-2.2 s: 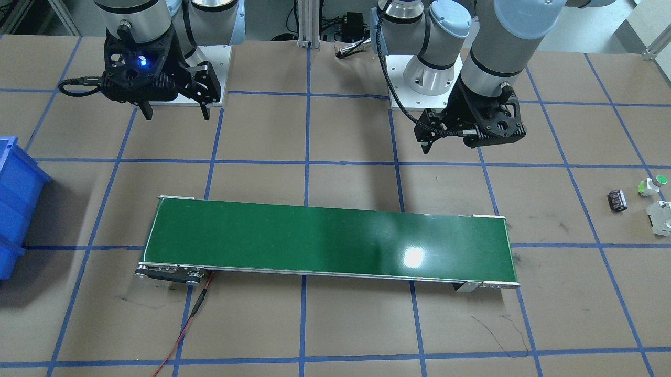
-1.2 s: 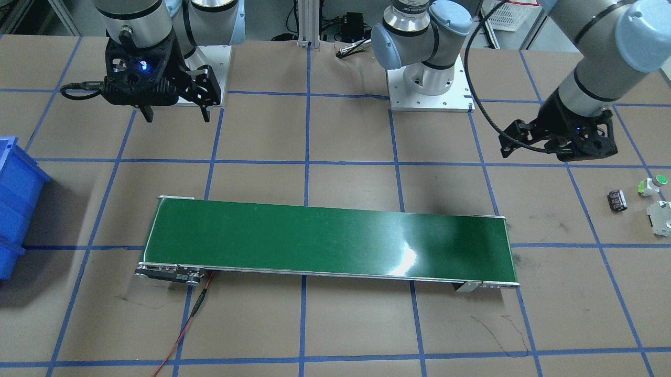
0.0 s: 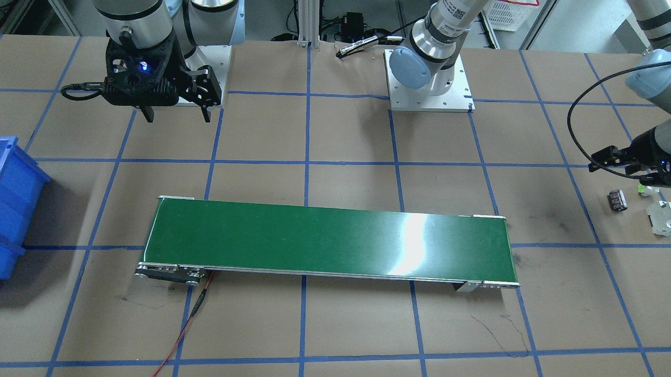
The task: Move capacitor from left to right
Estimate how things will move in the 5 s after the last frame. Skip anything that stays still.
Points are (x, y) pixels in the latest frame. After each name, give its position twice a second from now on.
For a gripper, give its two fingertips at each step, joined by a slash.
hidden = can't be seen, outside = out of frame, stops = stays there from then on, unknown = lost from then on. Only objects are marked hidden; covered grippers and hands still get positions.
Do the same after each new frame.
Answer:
dark cylindrical capacitor: (618, 200) (618, 200) (620, 200) (622, 199) (624, 199) (612, 200) (576, 208) (523, 224) (513, 234) (504, 245) (491, 246)
robot's left gripper: (624, 171)/(590, 169) (637, 184)/(601, 180) (636, 195)/(600, 190) (624, 198)/(599, 194) (627, 195)/(614, 193) (628, 185)/(613, 183) (570, 206)/(555, 204) (524, 219)/(510, 217) (520, 238)/(506, 237) (507, 249)/(494, 248) (504, 243)/(491, 243)

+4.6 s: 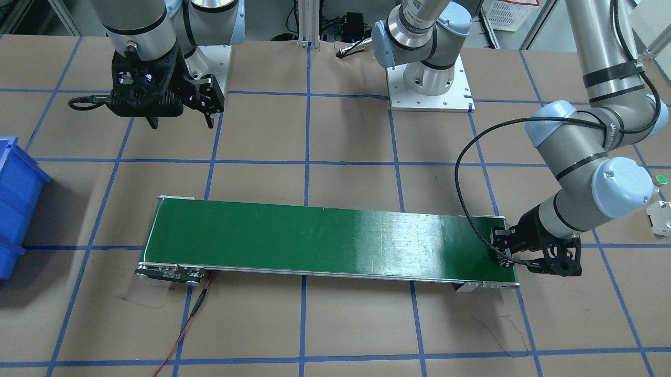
dark cylindrical capacitor: (502, 247) (488, 246) (475, 244) (460, 243) (443, 242) (426, 241) (409, 240) (390, 238) (371, 237) (351, 236) (332, 235)
robot's left gripper: (506, 250)/(493, 249) (504, 241)/(490, 241) (513, 221)/(475, 220) (530, 183)/(488, 183) (551, 162)/(506, 164) (548, 158)/(503, 160) (539, 155)/(494, 156) (527, 137)/(484, 137) (527, 139)/(484, 139) stops
robot's right gripper: (209, 125)/(159, 125) (209, 127)/(158, 127) (209, 145)/(157, 146) (211, 155)/(161, 156) (216, 179)/(167, 180) (222, 199)/(175, 200) (220, 210)/(173, 210) (222, 215)/(176, 215) (225, 215)/(180, 216) (229, 216)/(185, 214) (237, 216)/(194, 214)

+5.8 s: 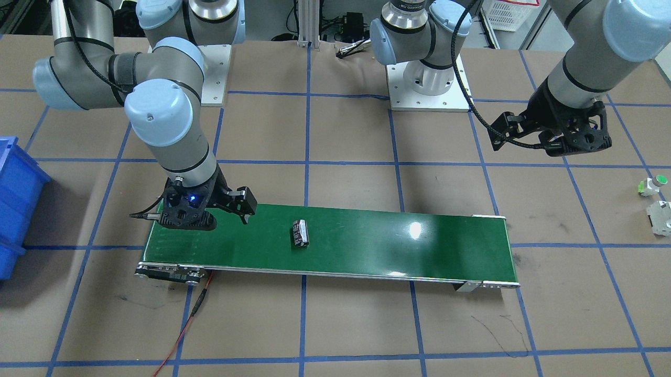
dark cylindrical capacitor: (300, 232) (281, 232) (262, 231) (244, 230) (232, 229) hidden hidden hidden hidden hidden hidden
robot's left gripper: (538, 141)/(495, 147) (541, 139)/(498, 145) (564, 133)/(519, 140) (573, 144)/(527, 148) (570, 142)/(525, 146) (569, 138)/(523, 141) (572, 138)/(525, 140) (574, 135)/(526, 137) (549, 140)/(502, 139) (514, 142)/(466, 140) (497, 147)/(447, 142)
robot's right gripper: (243, 218)/(202, 216) (257, 219)/(216, 217) (261, 221)/(221, 219) (257, 222)/(217, 221) (242, 225)/(207, 225) (217, 224)/(200, 224) (101, 228)/(82, 229) outside outside outside outside

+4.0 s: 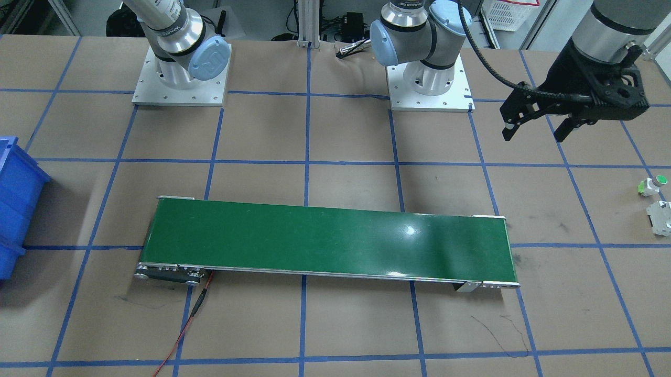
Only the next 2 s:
robot's left gripper: (552, 140)/(505, 138) (516, 142)/(467, 140) (498, 147)/(447, 142) (503, 143)/(452, 138) (507, 134)/(454, 131)
robot's right gripper: outside outside outside (106, 165)/(48, 166) (175, 153)/(120, 151)

